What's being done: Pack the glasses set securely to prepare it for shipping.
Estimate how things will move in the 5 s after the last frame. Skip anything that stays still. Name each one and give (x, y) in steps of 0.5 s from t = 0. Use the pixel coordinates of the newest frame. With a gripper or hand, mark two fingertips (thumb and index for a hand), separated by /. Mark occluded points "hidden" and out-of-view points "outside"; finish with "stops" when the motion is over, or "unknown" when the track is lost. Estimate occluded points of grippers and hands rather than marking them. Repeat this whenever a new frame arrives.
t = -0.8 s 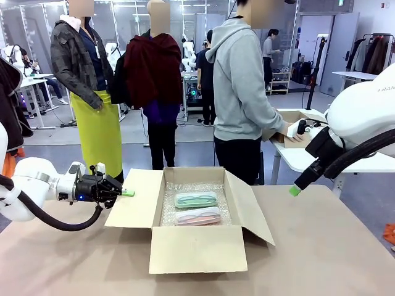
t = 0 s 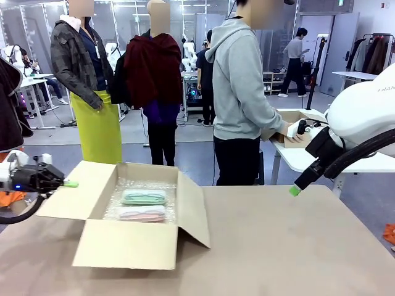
cardboard box with glasses cases: (138, 205) (117, 206) (97, 208) (88, 208) stops
green glasses case: (144, 197) (125, 197) (105, 198) (98, 199) stops
pink glasses case: (141, 213) (121, 214) (100, 215) (92, 216) stops
empty cardboard box with bubble wrap: (293, 128) (292, 128) (292, 128) (289, 128) (286, 128) (285, 129) (276, 129) (236, 150) (207, 175) (199, 192) (193, 206)
hand on the left: (300, 130)/(305, 138) (296, 132)/(299, 140) (291, 134)/(293, 142) (275, 134)/(275, 141) (254, 133)/(254, 139) (249, 135)/(248, 141) (232, 132)/(231, 143) (189, 118)/(184, 131) (166, 125)/(159, 133) (164, 149)/(158, 152) (163, 168)/(156, 167)
hand on the right: outside outside (290, 110)/(298, 110) (292, 113)/(298, 112) (294, 115)/(298, 114) (291, 111)/(296, 111) (281, 113)/(287, 112) (258, 130)/(263, 130) (243, 148)/(246, 148) (234, 160)/(239, 161) (228, 170)/(233, 170)
robot's left gripper: (81, 187)/(81, 188) (49, 191)/(49, 192) (24, 191)/(24, 192) (22, 192)/(22, 192) (20, 185)/(21, 197) (13, 176)/(14, 191) outside outside (22, 180)/(10, 170) (55, 175)/(45, 162) (62, 179)/(53, 166)

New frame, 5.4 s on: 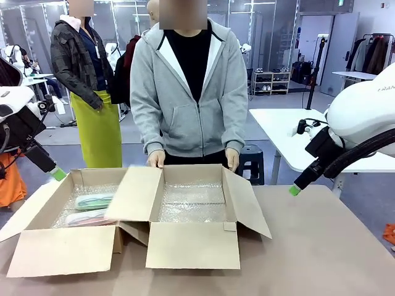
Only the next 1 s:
hand on the left: (162, 167)/(154, 168) (169, 166)/(163, 171) (215, 166)/(210, 173)
hand on the right: (230, 167)/(234, 171) (248, 160)/(252, 163) (255, 162)/(257, 167)

